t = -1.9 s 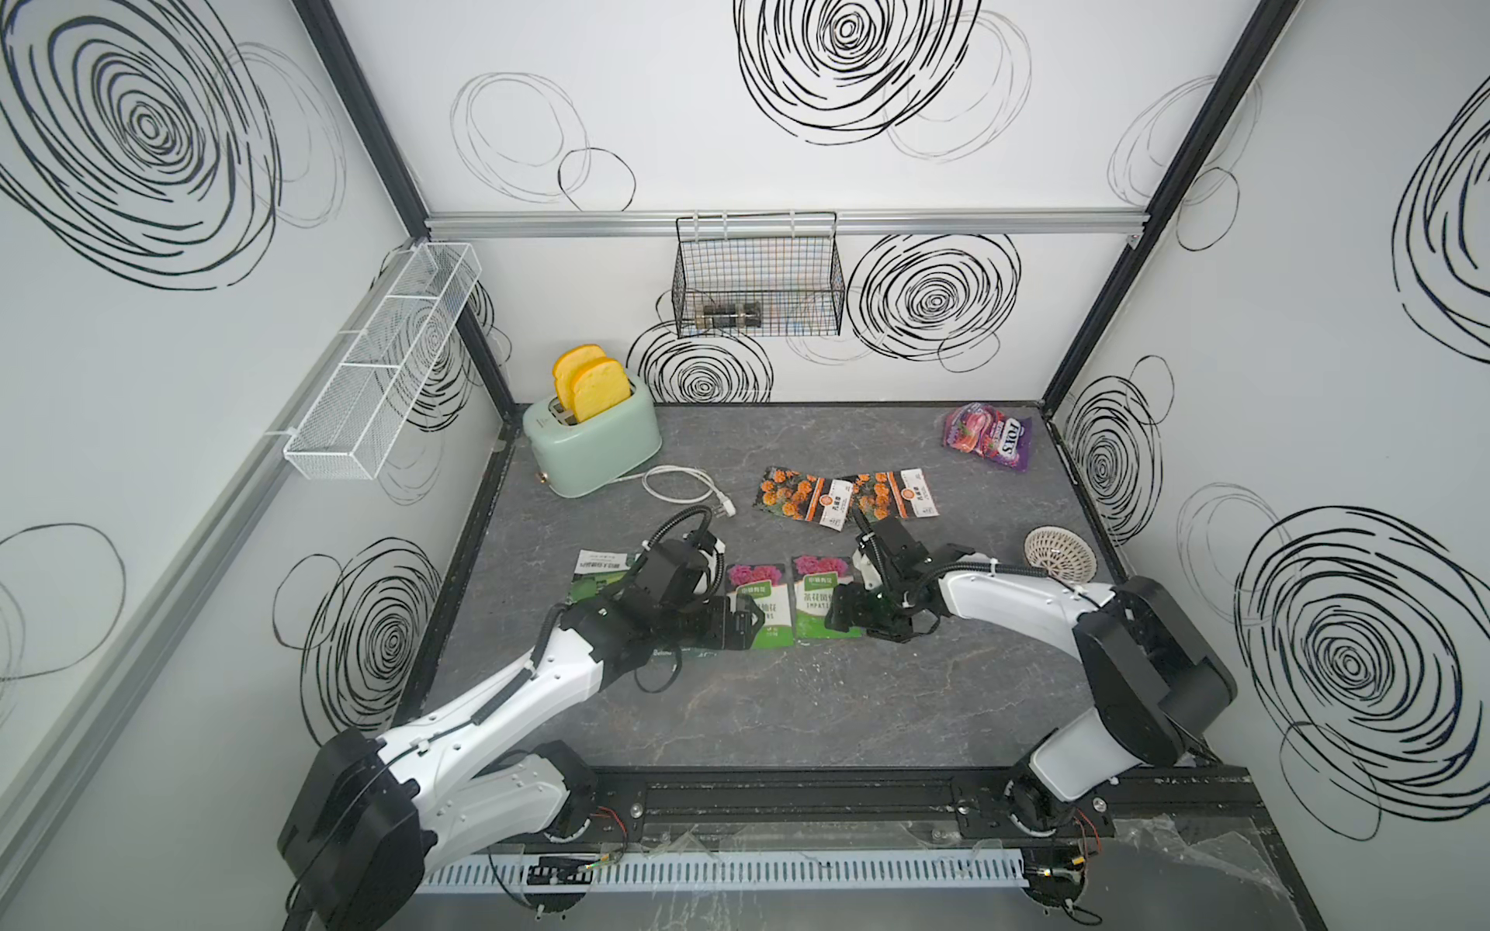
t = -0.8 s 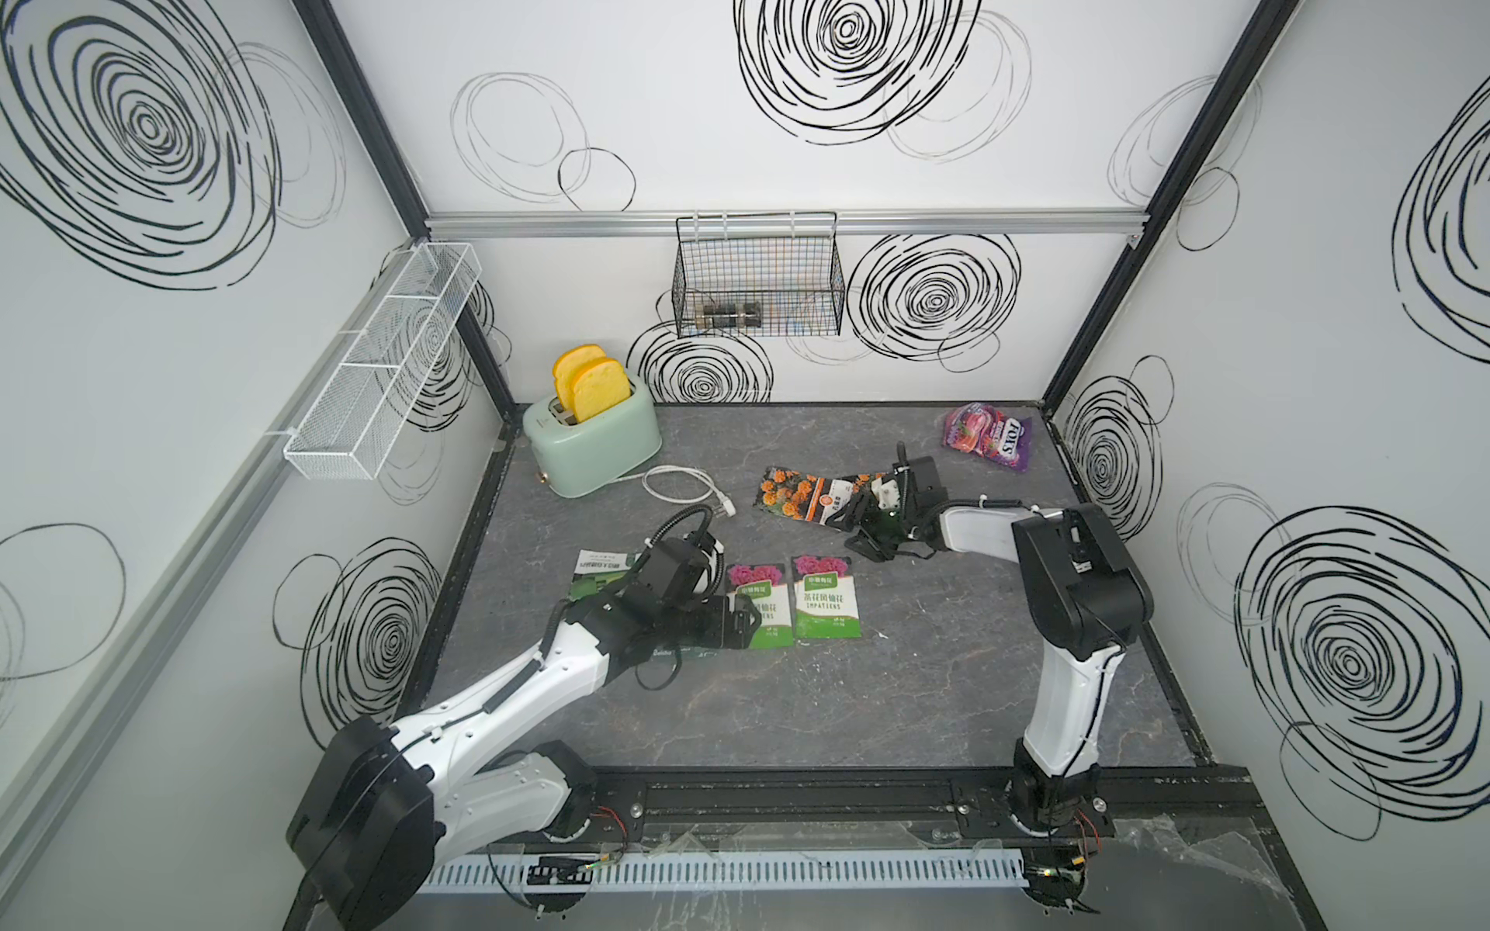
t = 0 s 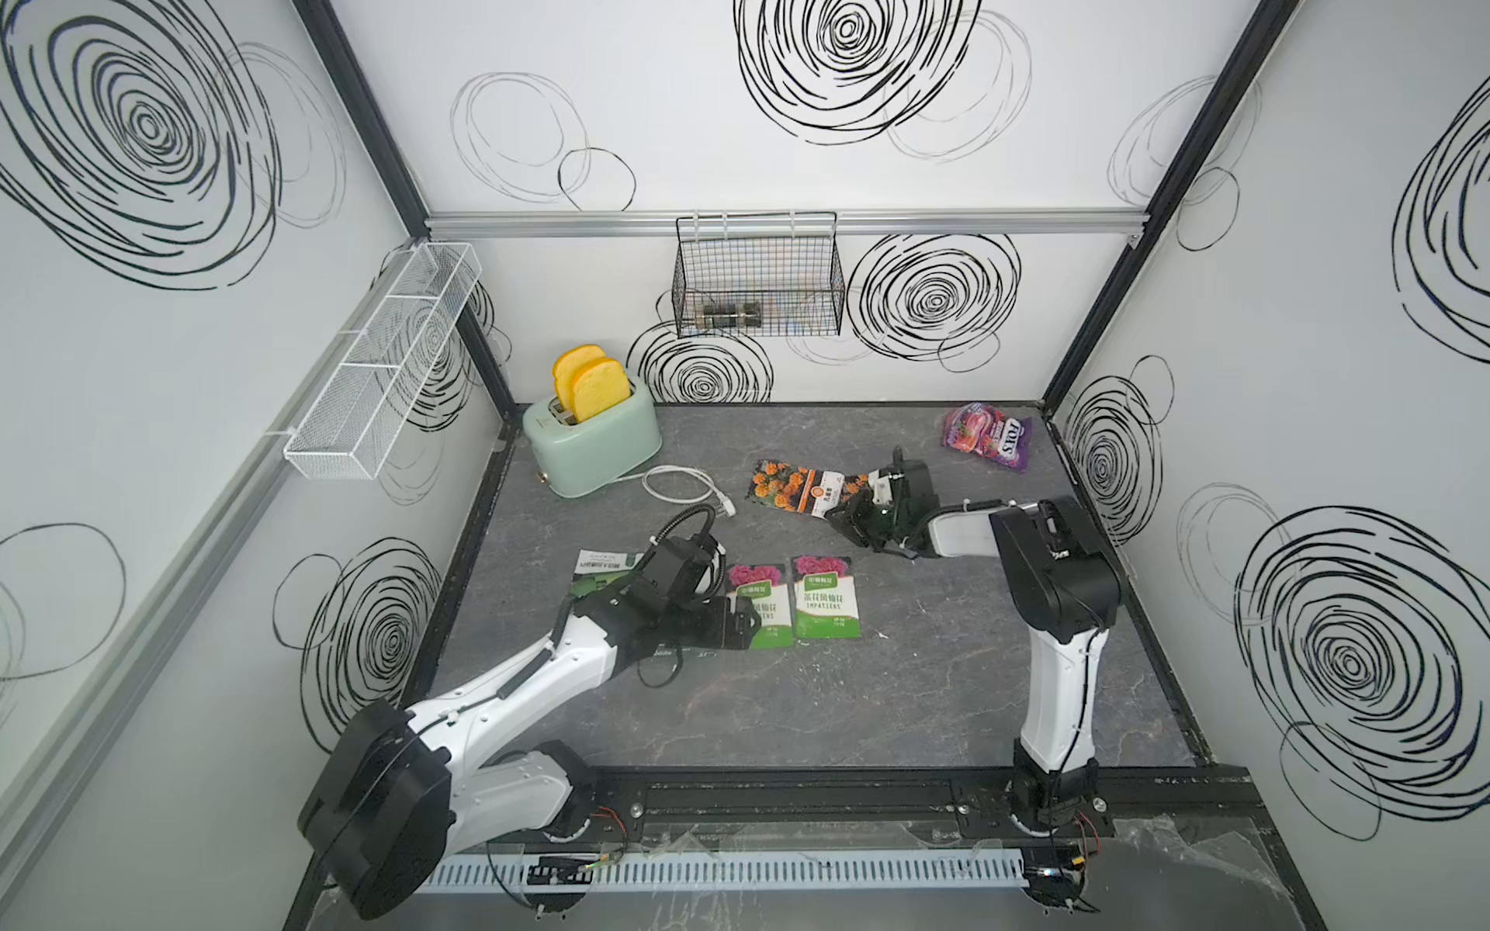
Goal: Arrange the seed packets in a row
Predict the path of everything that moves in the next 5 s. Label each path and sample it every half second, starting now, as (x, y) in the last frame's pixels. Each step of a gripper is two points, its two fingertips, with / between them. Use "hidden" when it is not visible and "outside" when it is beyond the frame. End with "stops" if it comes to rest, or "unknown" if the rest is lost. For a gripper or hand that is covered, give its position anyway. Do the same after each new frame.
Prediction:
left gripper: (761, 619)/(752, 603) (771, 598)/(761, 580) (808, 515)/(803, 498) (803, 490)/(799, 474) (799, 477)/(794, 461) (796, 477)/(791, 461) (795, 472)/(790, 456) (788, 463)/(780, 447) (792, 503)/(780, 489) (804, 518)/(792, 502) (809, 518)/(798, 502)
right gripper: (827, 521)/(838, 505) (831, 517)/(841, 500) (840, 493)/(850, 482) (839, 493)/(848, 482) (834, 495)/(843, 484) (826, 499)/(835, 487) (822, 496)/(834, 485) (827, 483)/(839, 472) (838, 504)/(852, 494) (834, 523)/(848, 514) (843, 521)/(858, 511)

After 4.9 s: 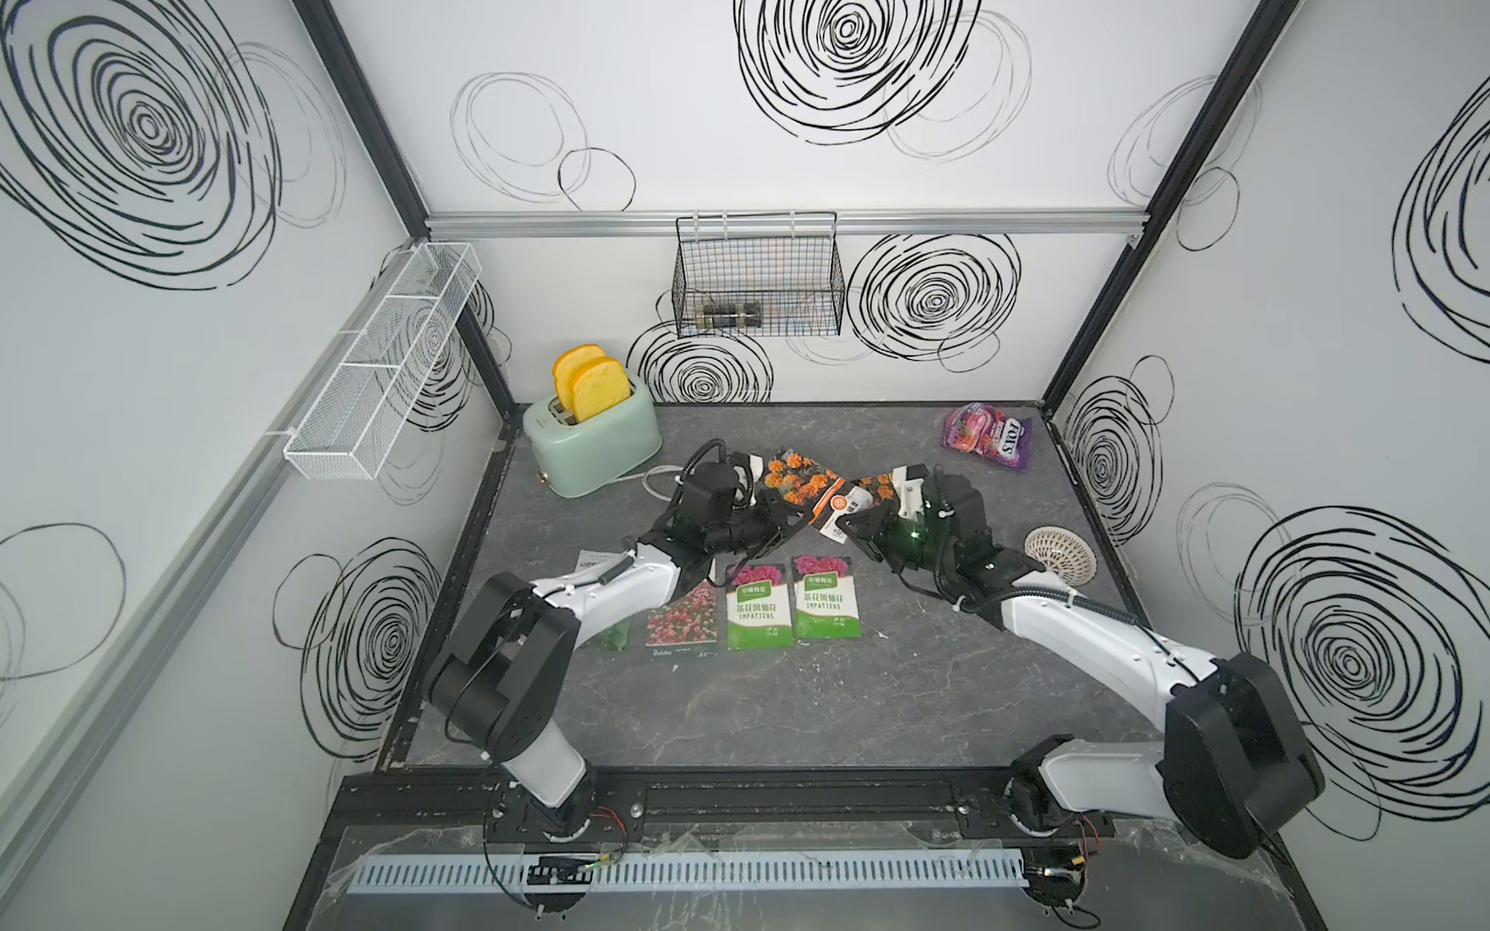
orange flower seed packet: (817, 493) (824, 505) (894, 587) stops
left gripper: (805, 517)/(794, 500) (817, 521)/(808, 505) (887, 601)/(882, 583) (892, 598)/(889, 580) (882, 582)/(880, 566) (879, 579)/(876, 562) (882, 560)/(876, 544) (879, 521)/(870, 507) (878, 495)/(867, 481) stops
right gripper: (836, 521)/(850, 512) (864, 521)/(880, 510) (918, 523)/(930, 510) (926, 527)/(938, 514) (924, 532)/(935, 518) (923, 536)/(934, 522) (922, 532)/(934, 518) (917, 514)/(928, 500) (912, 501)/(923, 487) stops

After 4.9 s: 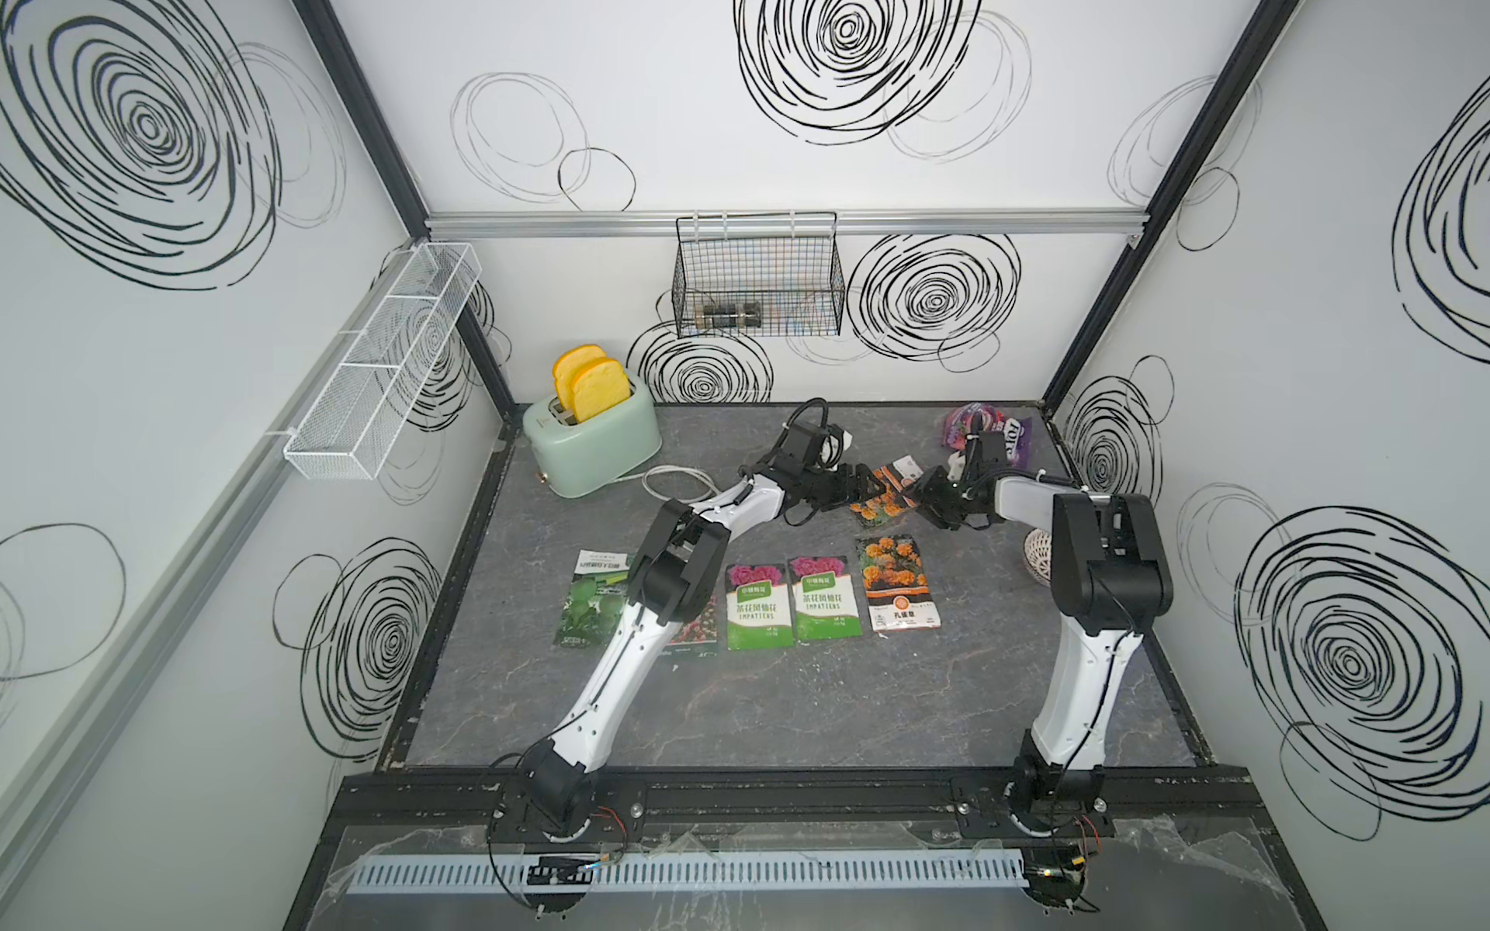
orange flower seed packet: (887, 491) (874, 483) (867, 482) (878, 475) (882, 477) (879, 485) (875, 493) (873, 507) (866, 510) (854, 503) (836, 493)
left gripper: (882, 491)/(873, 477) (884, 489)/(875, 475) (869, 471)/(859, 455) (829, 435)/(817, 421) (809, 509)/(802, 493) (803, 541)/(807, 517) (796, 573)/(812, 540) (803, 568)/(817, 535) (822, 570)/(834, 535) (838, 552)/(850, 528) (820, 530)/(817, 515)
right gripper: (906, 493)/(917, 479) (892, 493)/(904, 478) (886, 493)/(897, 479) (892, 477)/(903, 463) (902, 488)/(911, 476) (906, 516)/(902, 495) (910, 545)/(894, 514) (901, 549)/(885, 524) (894, 547)/(878, 521) (887, 542)/(871, 519) (887, 534)/(867, 507)

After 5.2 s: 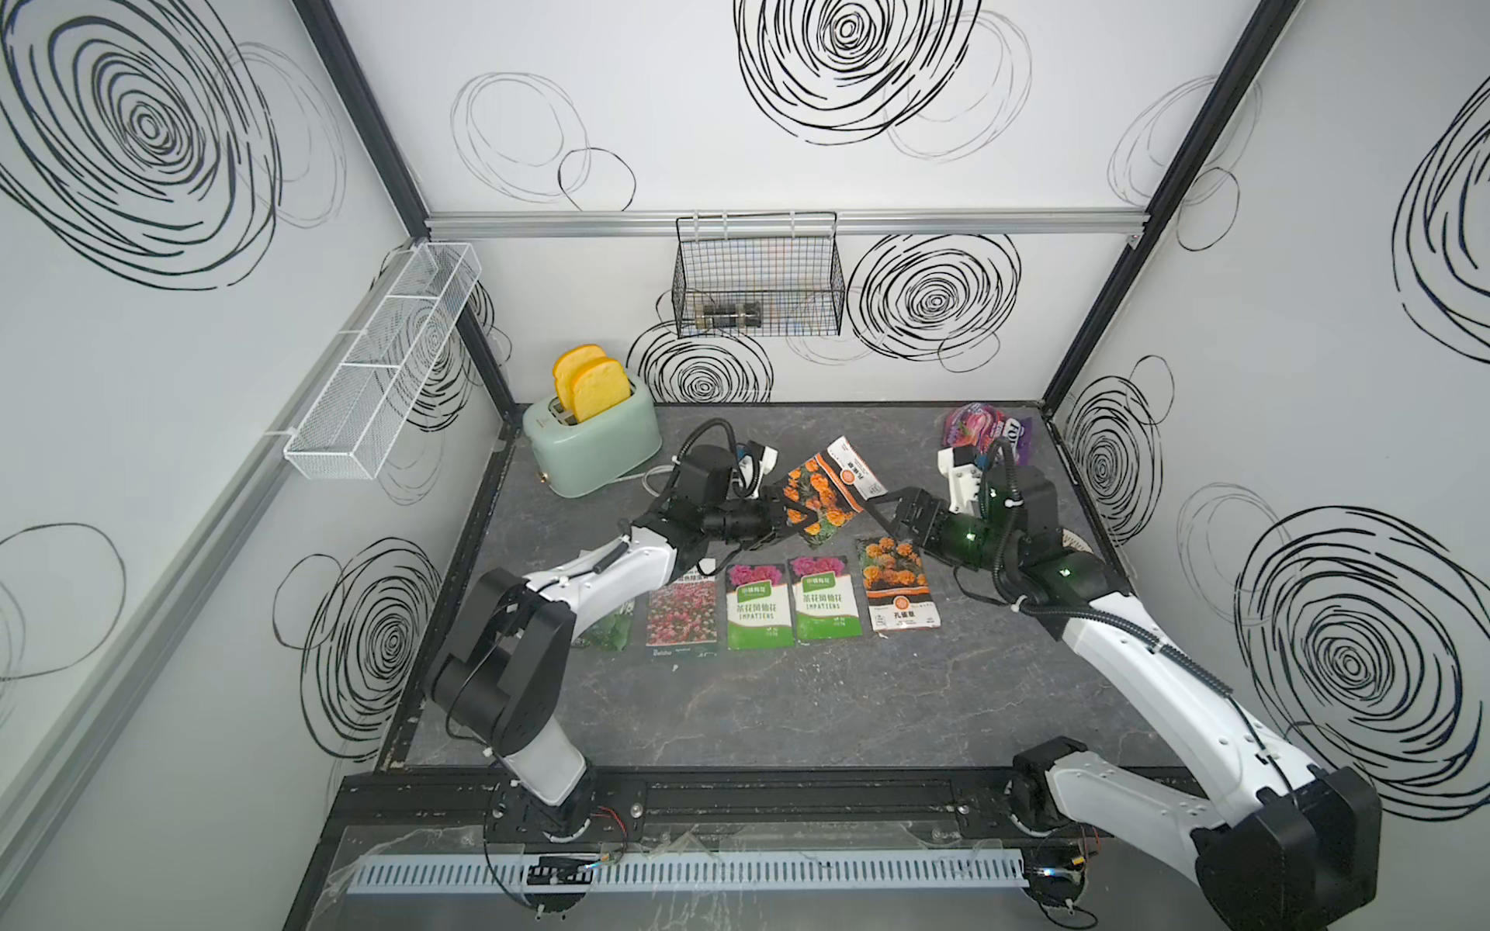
orange flower seed packet: (829, 489) (803, 520) (812, 549) (815, 565) (818, 577) (819, 580) (819, 579) (819, 580) (820, 583) (826, 571) (837, 544)
left gripper: (812, 521)/(803, 510) (776, 557)/(784, 543) (780, 584)/(794, 568) (787, 594)/(801, 580) (792, 602)/(806, 588) (794, 605)/(808, 591) (794, 605)/(808, 591) (795, 607)/(810, 593) (798, 610)/(813, 597) (797, 600)/(811, 587) (786, 576)/(800, 559)
right gripper: (887, 531)/(866, 503) (860, 517)/(843, 499) (861, 533)/(845, 514) (854, 555)/(839, 538) (848, 567)/(833, 551) (846, 566)/(830, 549) (852, 572)/(836, 556) (854, 577)/(837, 562) (846, 567)/(830, 553) (855, 556)/(838, 541) (873, 545)/(857, 527)

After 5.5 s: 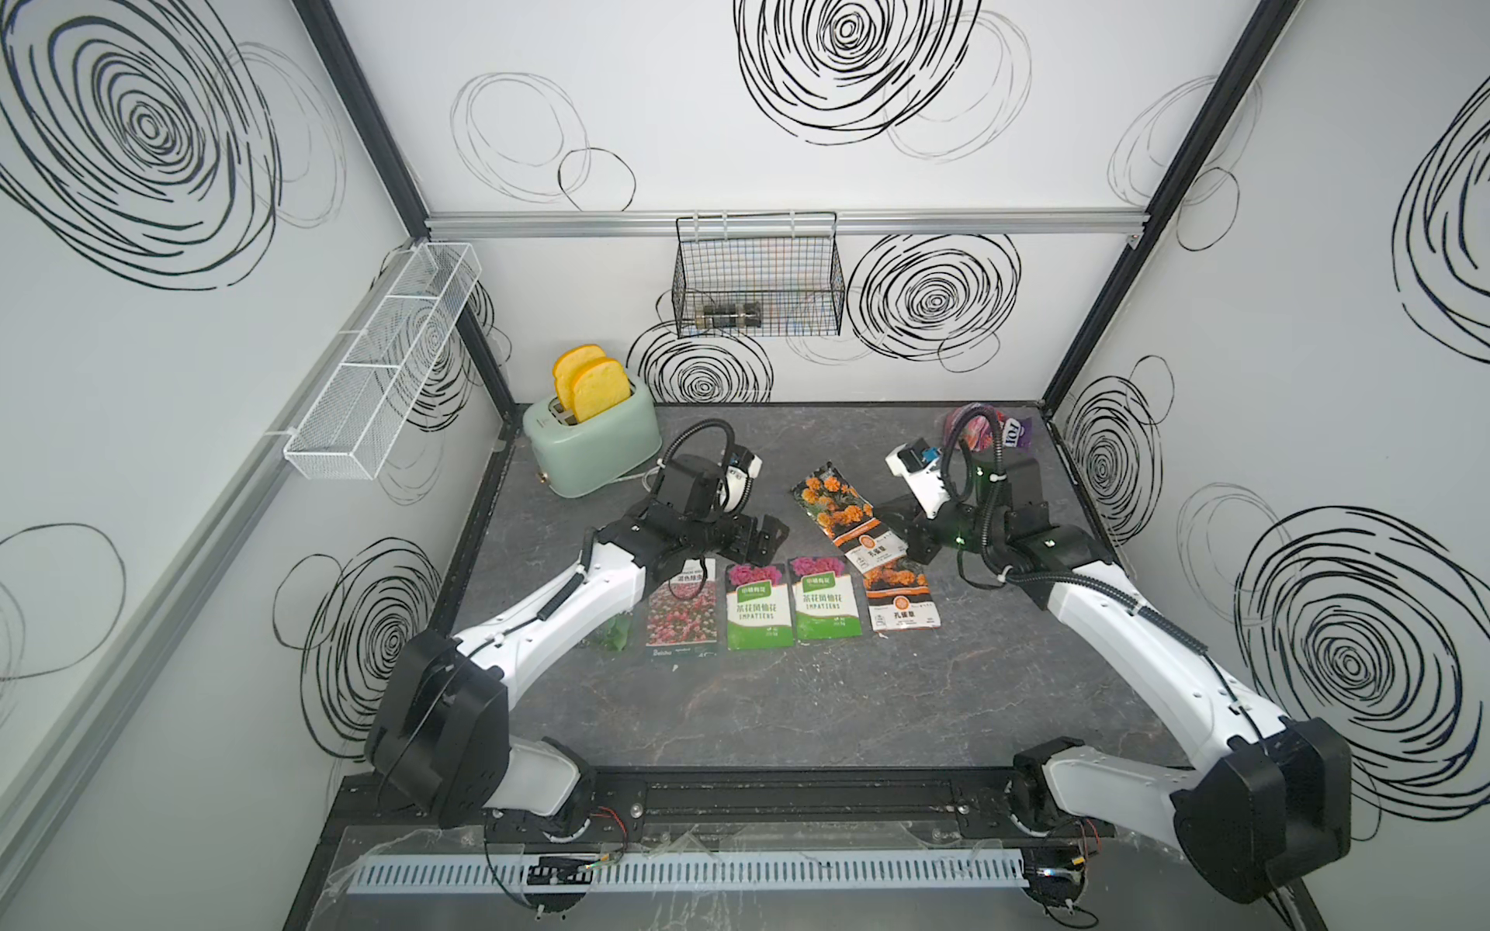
orange flower seed packet: (847, 517) (887, 556) (912, 569) (917, 570) (917, 570) (917, 570) (917, 570) (918, 570) (922, 569) stops
left gripper: (775, 552)/(789, 531) (801, 545)/(817, 524) (815, 553)/(833, 535) (838, 568)/(844, 551) (884, 575)/(882, 558) (903, 563)/(914, 549) (894, 570)/(903, 559) (895, 571)/(904, 559) (900, 574)/(908, 561) (905, 577)/(912, 563) (920, 570)/(927, 556)
right gripper: (892, 533)/(875, 512) (901, 503)/(885, 484) (905, 500)/(889, 481) (920, 513)/(918, 494) (937, 529)/(951, 515) stops

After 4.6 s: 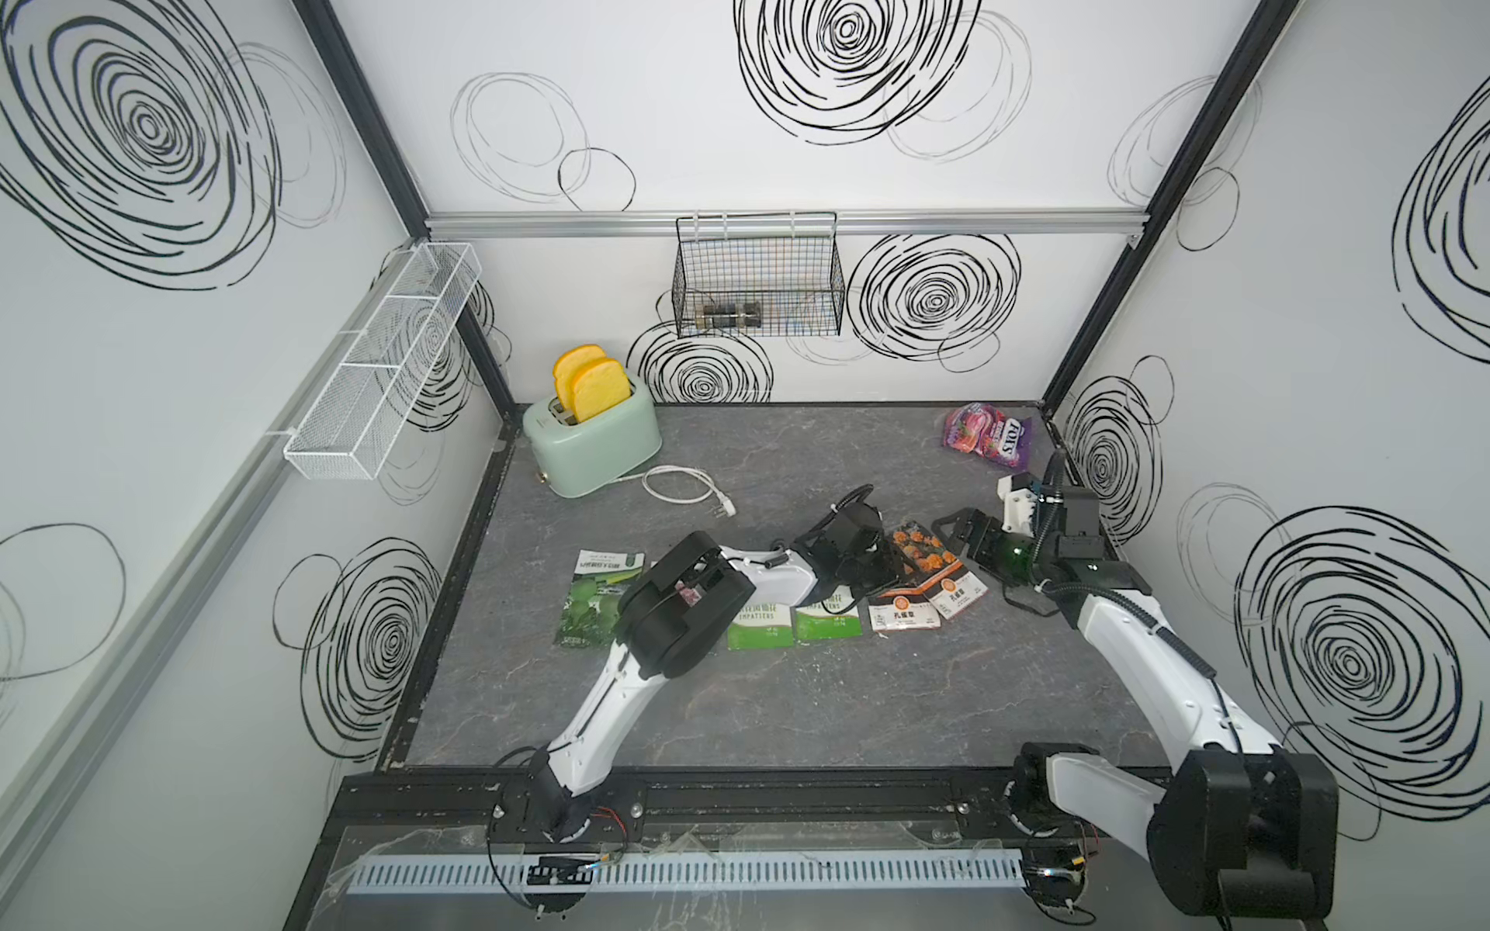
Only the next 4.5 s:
orange flower seed packet: (927, 568) (934, 568) (933, 568) (931, 570) (930, 569) (929, 568) (929, 568) (931, 564) (942, 562) (956, 561)
left gripper: (906, 577)/(913, 563) (916, 570)/(923, 556) (899, 566)/(906, 552) (893, 556)/(898, 542) (899, 555)/(903, 541) (904, 554)/(909, 540) (907, 554)/(912, 540) (910, 554)/(915, 540) (918, 552)/(921, 538) (927, 550)/(928, 536)
right gripper: (934, 528)/(947, 514) (932, 525)/(946, 511) (933, 525)/(947, 511) (932, 553)/(943, 537) (945, 570)/(943, 545) (959, 588)/(943, 552) (961, 591)/(940, 556) (963, 593)/(942, 556) (969, 577)/(949, 540) (975, 555)/(956, 520)

